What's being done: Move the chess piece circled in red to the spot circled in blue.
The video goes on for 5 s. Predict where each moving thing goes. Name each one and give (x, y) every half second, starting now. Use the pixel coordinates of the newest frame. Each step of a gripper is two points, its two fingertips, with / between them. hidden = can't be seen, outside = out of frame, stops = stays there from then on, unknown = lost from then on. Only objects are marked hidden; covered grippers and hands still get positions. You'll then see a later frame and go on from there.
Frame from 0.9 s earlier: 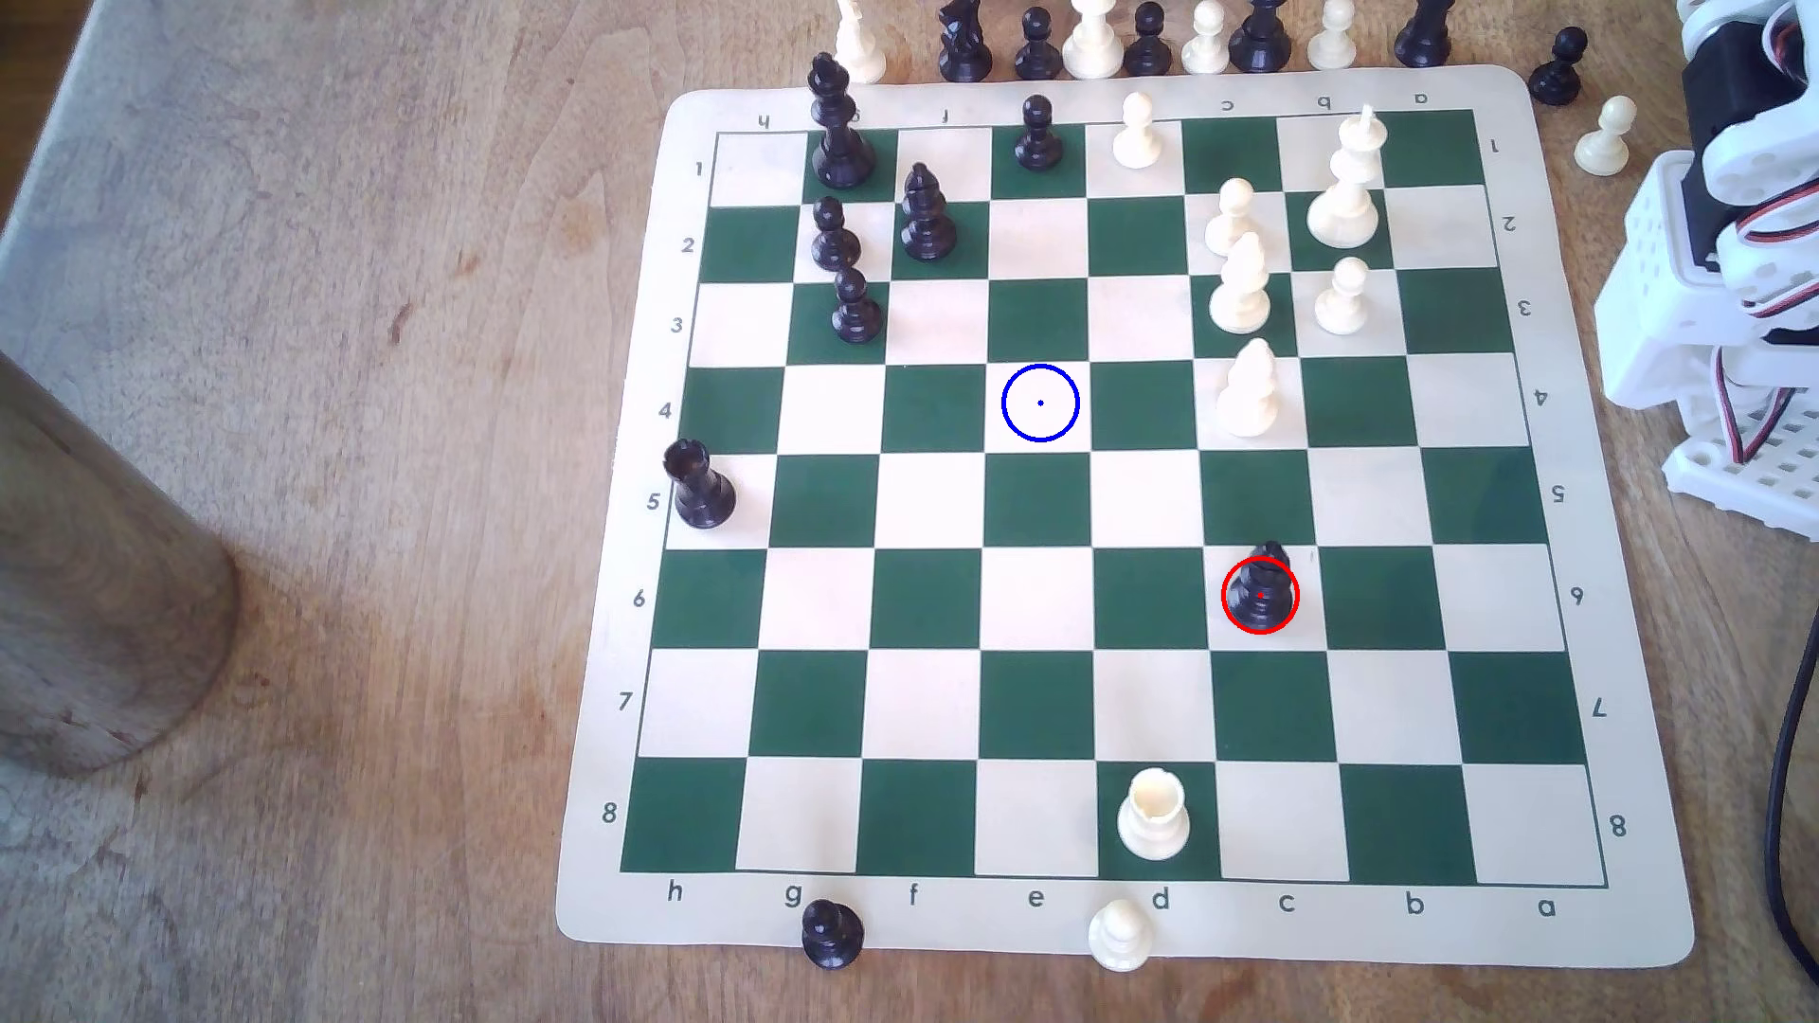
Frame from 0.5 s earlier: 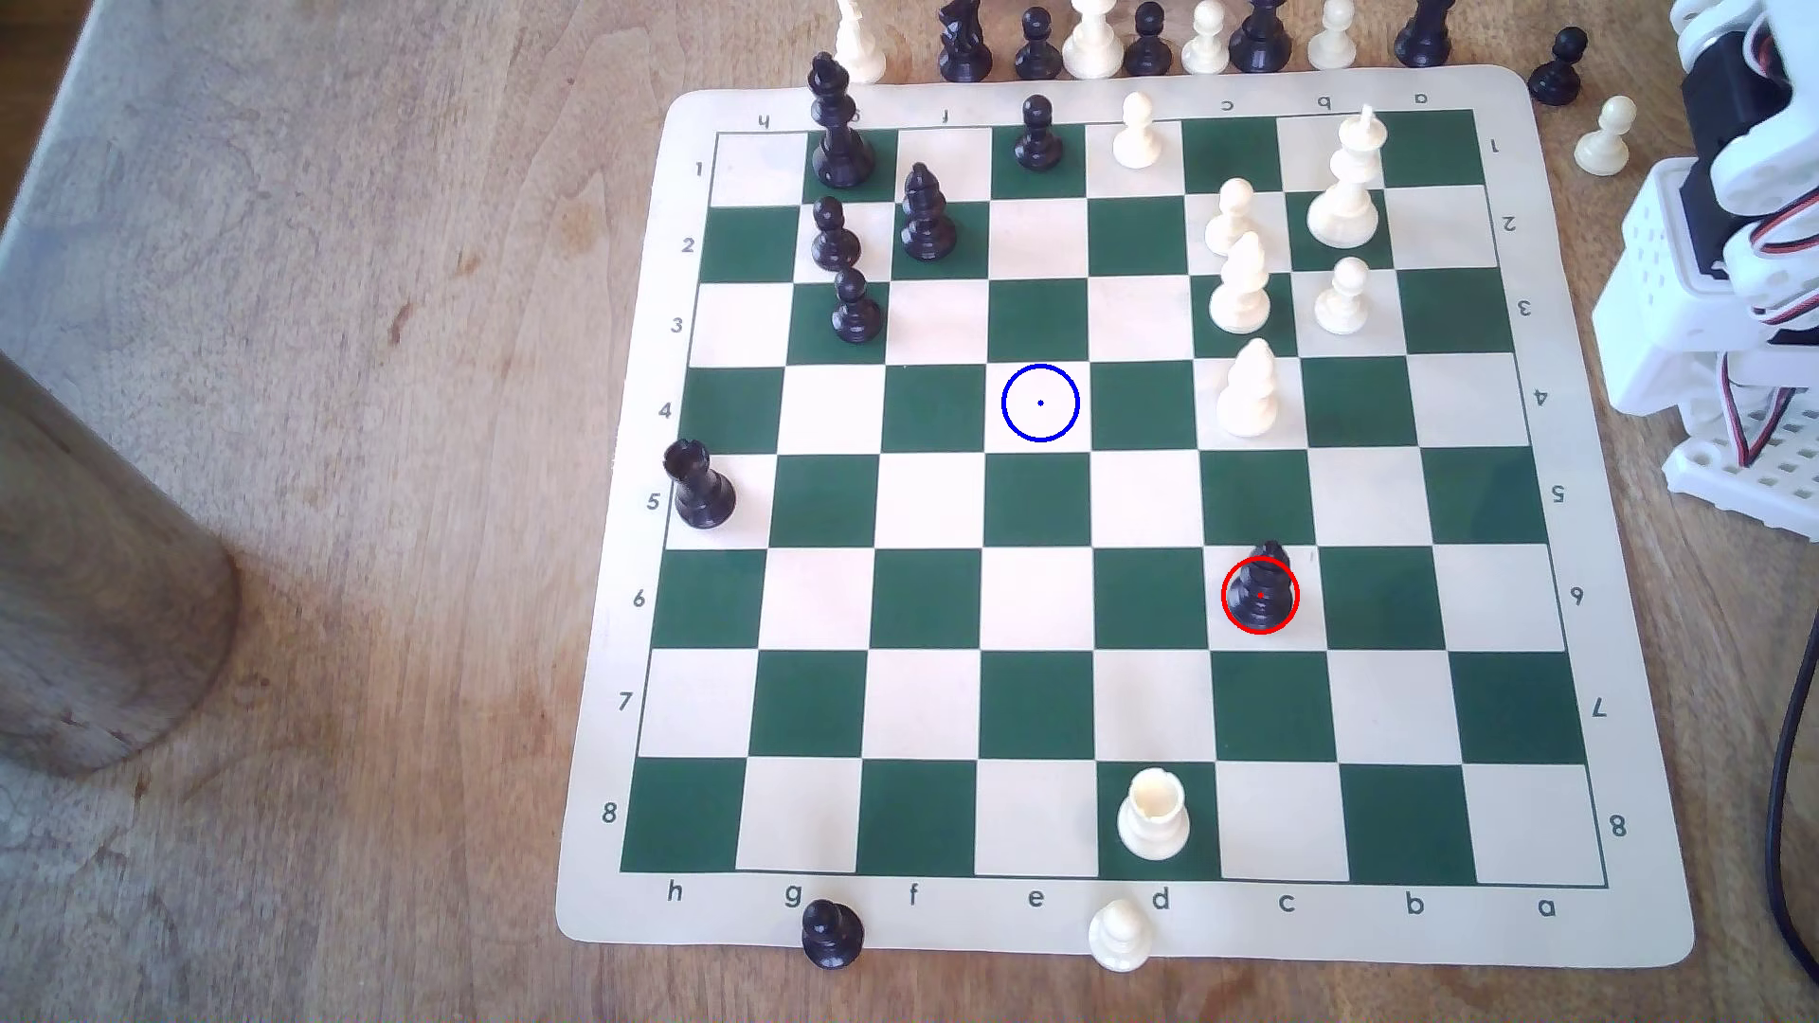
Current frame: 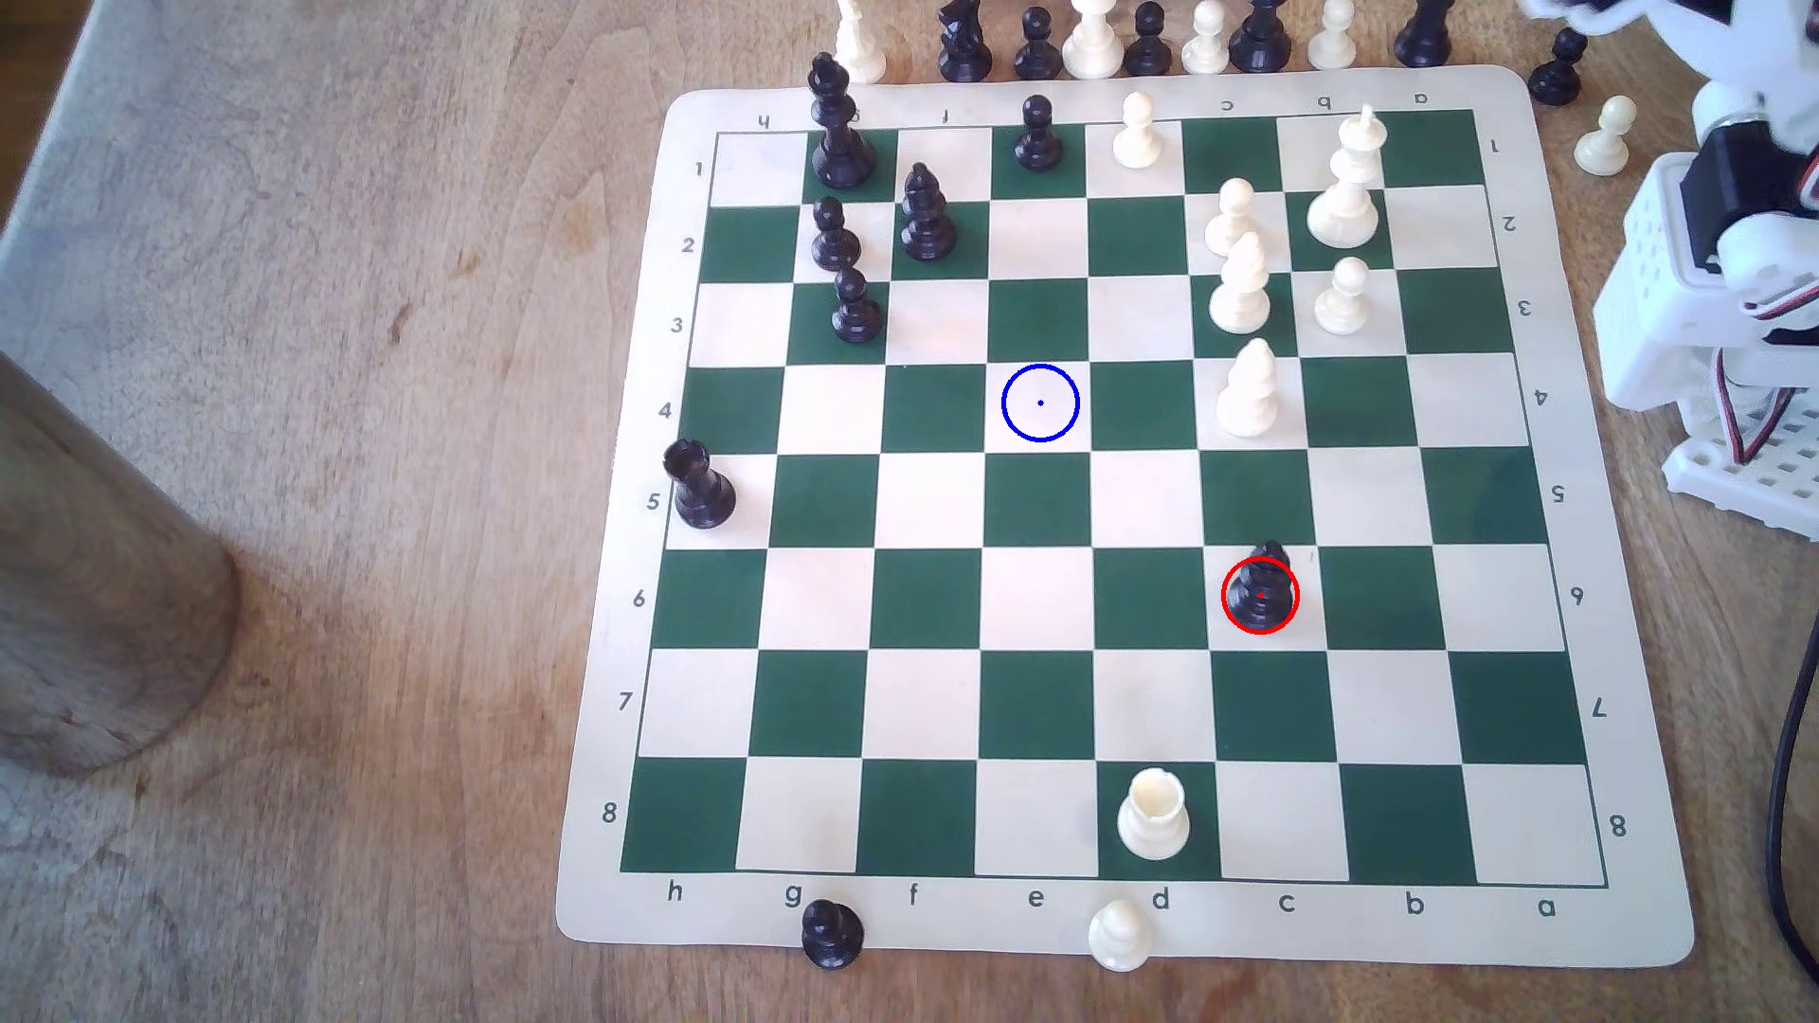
black chess piece: (1262, 585) (1262, 585) (1262, 585) (1262, 585) (1262, 585) (1262, 585) (1262, 585) (1262, 585) (1262, 585) (1189, 483) (1085, 410)
gripper: outside (1288, 144)/(1288, 144) (1335, 411)/(1339, 442) (1313, 487)/(1326, 539) (1285, 529)/(1301, 586) (1257, 536)/(1271, 592) (1253, 550)/(1266, 604) (1255, 570)/(1266, 620) (1246, 572)/(1251, 591) (1215, 477)/(1216, 495) (1079, 372)/(1075, 388)

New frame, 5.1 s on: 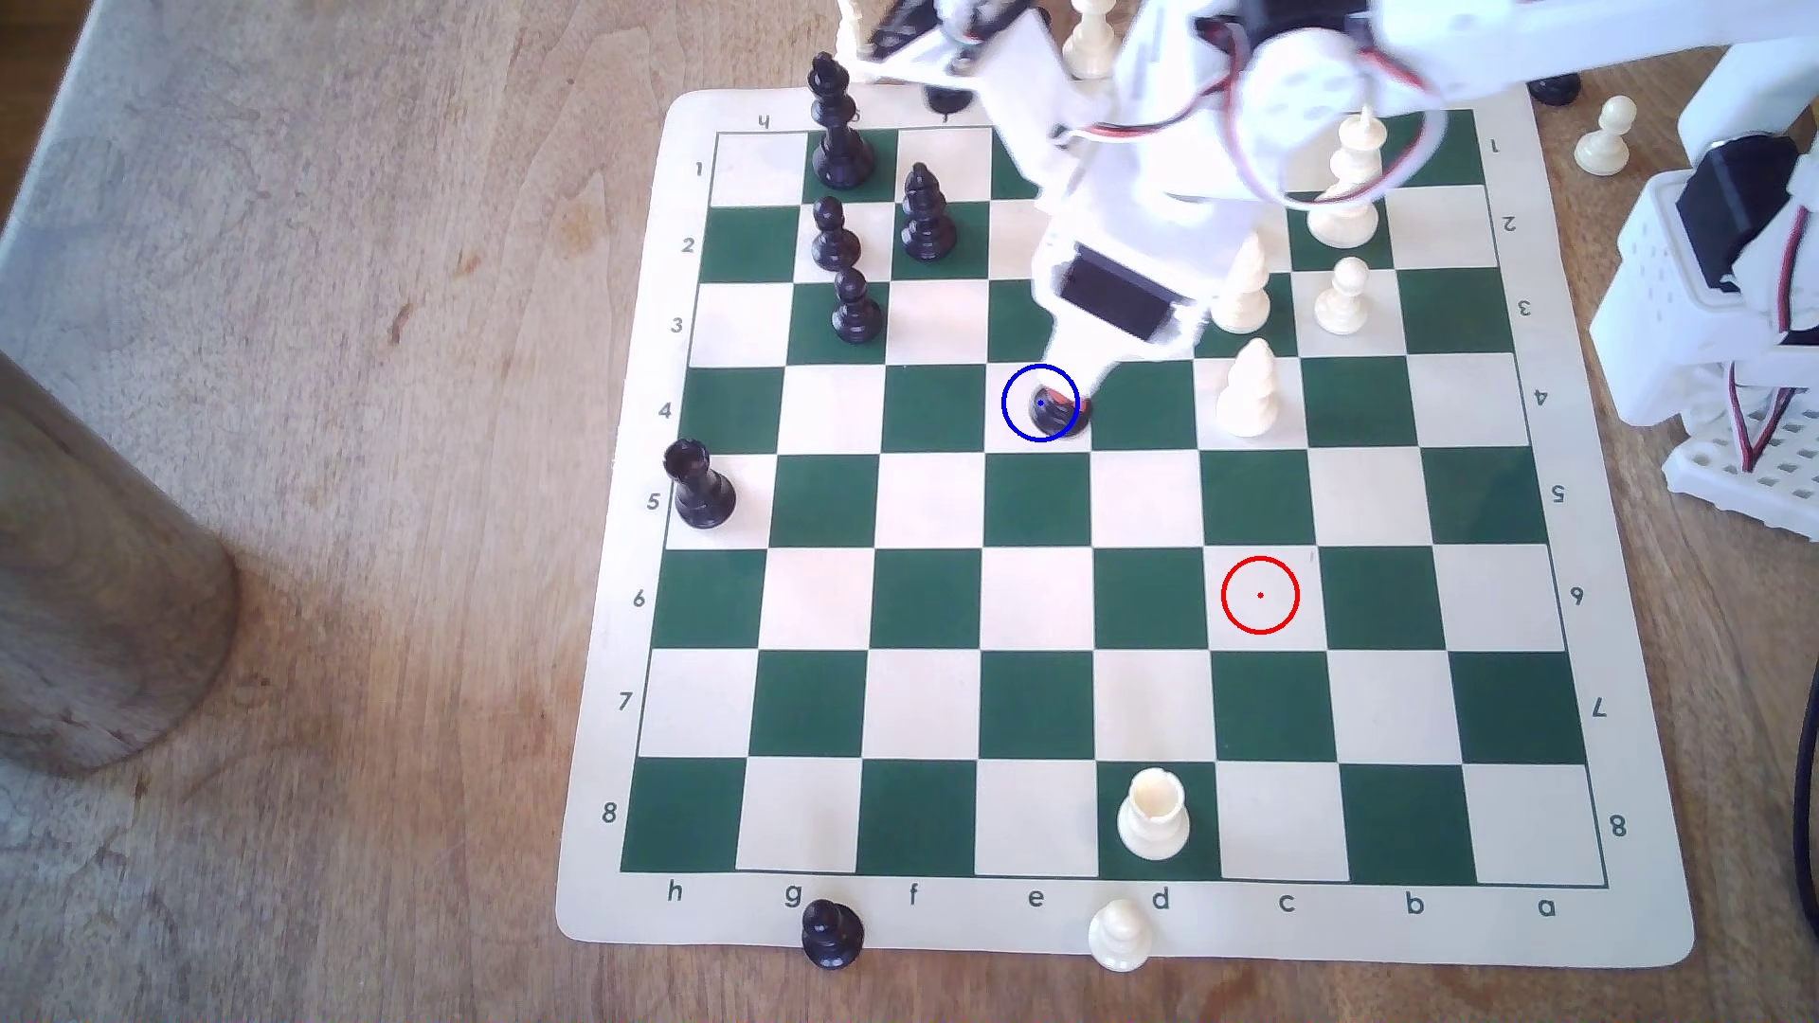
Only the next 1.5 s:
gripper: (1062, 364)/(1057, 380) (1032, 352)/(1027, 368) (1028, 355)/(1023, 371) (1068, 374)/(1052, 433)

